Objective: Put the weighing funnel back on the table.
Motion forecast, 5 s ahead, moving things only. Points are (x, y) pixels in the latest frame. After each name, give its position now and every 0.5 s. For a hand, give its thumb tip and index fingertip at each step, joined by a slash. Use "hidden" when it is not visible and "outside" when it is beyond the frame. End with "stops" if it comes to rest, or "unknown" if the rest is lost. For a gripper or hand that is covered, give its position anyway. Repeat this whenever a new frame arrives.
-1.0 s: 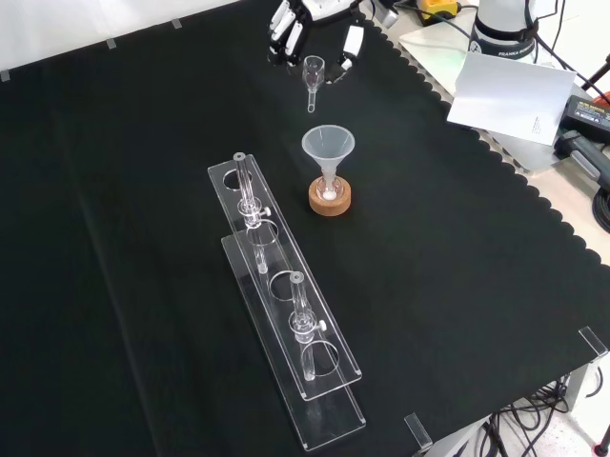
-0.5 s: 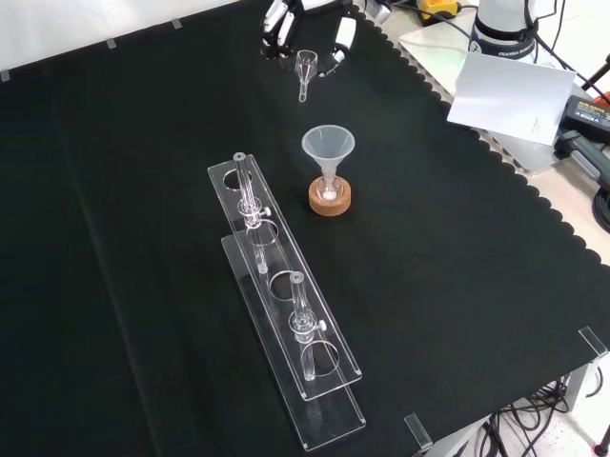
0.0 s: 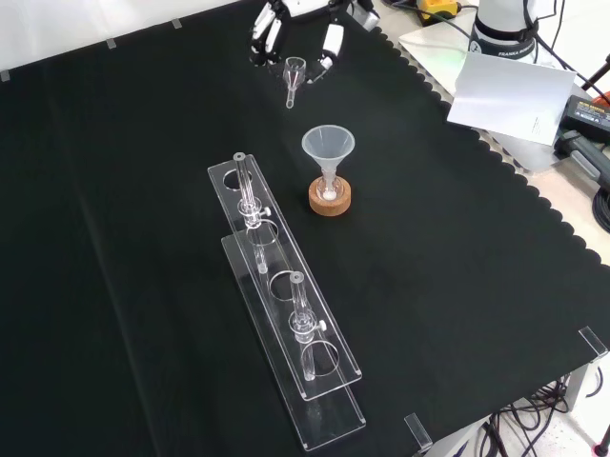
clear glass weighing funnel: (294, 78) (268, 89) (246, 101) (235, 113) (229, 144) (229, 165) (228, 175) (228, 180) (227, 183) stops
white and black robot hand: (309, 81)/(280, 73) (283, 92)/(254, 85) (261, 103)/(232, 96) (251, 116)/(221, 109) (245, 147)/(216, 140) (244, 166)/(216, 160) (244, 175)/(216, 170) (243, 179)/(215, 175) (242, 182)/(215, 178) stops

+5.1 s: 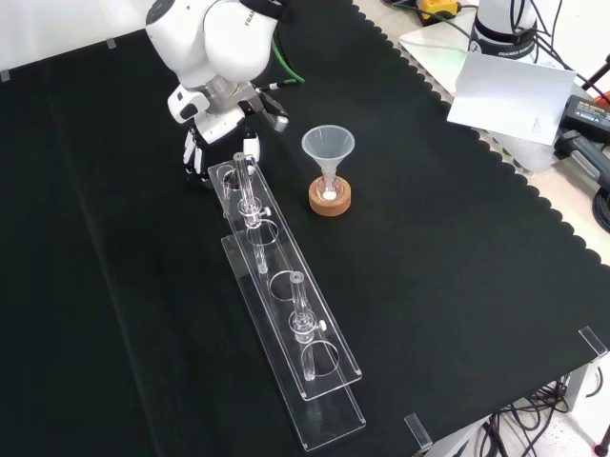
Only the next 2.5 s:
white and black robot hand: (241, 186)/(213, 182) (241, 186)/(213, 182) (240, 186)/(213, 183) (242, 184)/(212, 183) (244, 180)/(208, 182) (245, 174)/(201, 177)

